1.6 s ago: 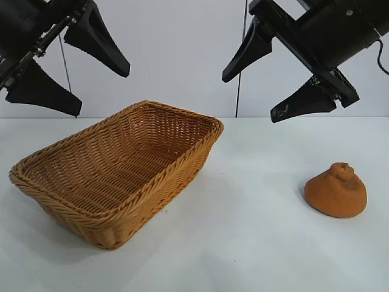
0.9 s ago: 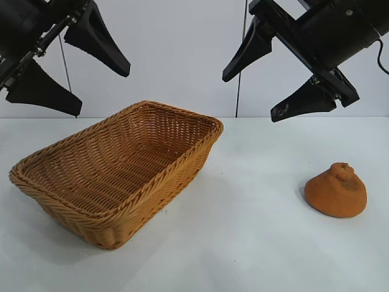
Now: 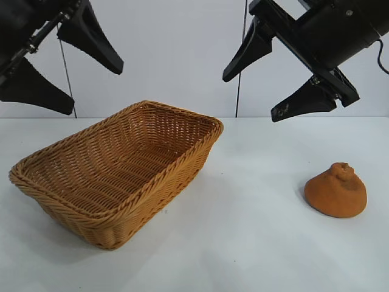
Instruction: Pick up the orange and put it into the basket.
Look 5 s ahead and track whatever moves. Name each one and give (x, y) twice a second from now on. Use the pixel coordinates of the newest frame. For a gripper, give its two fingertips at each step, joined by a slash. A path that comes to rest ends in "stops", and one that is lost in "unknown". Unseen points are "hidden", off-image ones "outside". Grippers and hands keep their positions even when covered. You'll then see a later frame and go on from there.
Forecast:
woven wicker basket: (116, 172) (116, 172) (116, 172) (116, 172) (116, 172) (120, 170) (138, 160) (156, 150) (169, 156) (174, 179) (178, 185)
robot's left gripper: (54, 102)/(90, 78) outside/(31, 84) outside/(33, 148) (17, 205)/(59, 173) (35, 250)/(73, 218) (56, 231)/(62, 226) (73, 192)/(78, 188) (80, 146)/(85, 144) (79, 169)/(84, 167) (94, 190)/(101, 188) (69, 146)/(104, 138)

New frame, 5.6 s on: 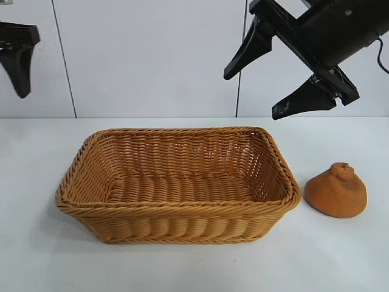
orange with knobbed top: (336, 192) (336, 192) (336, 192) (336, 192) (336, 192) (336, 192) (337, 192) (339, 190) (328, 140) (259, 98) (203, 138)
robot's right gripper: (237, 91)/(266, 114) (237, 91)/(266, 114) (237, 92)/(267, 115) (238, 94)/(267, 116) (254, 86)/(287, 102) (336, 114)/(373, 124) (322, 187)/(357, 197) (341, 192)/(344, 193) (337, 116)/(340, 117) (220, 107)/(223, 107) (197, 177)/(199, 177)

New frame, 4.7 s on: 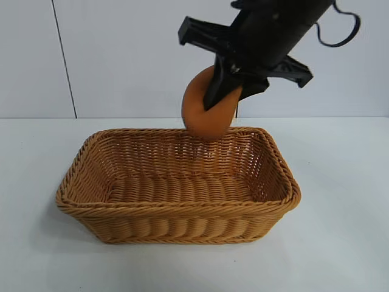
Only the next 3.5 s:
orange with knobbed top: (210, 103) (198, 166) (190, 184) stops
robot's right gripper: (199, 132)/(201, 133) (187, 180)/(208, 183) (186, 127)/(221, 129) (290, 94)/(325, 90) outside outside outside outside

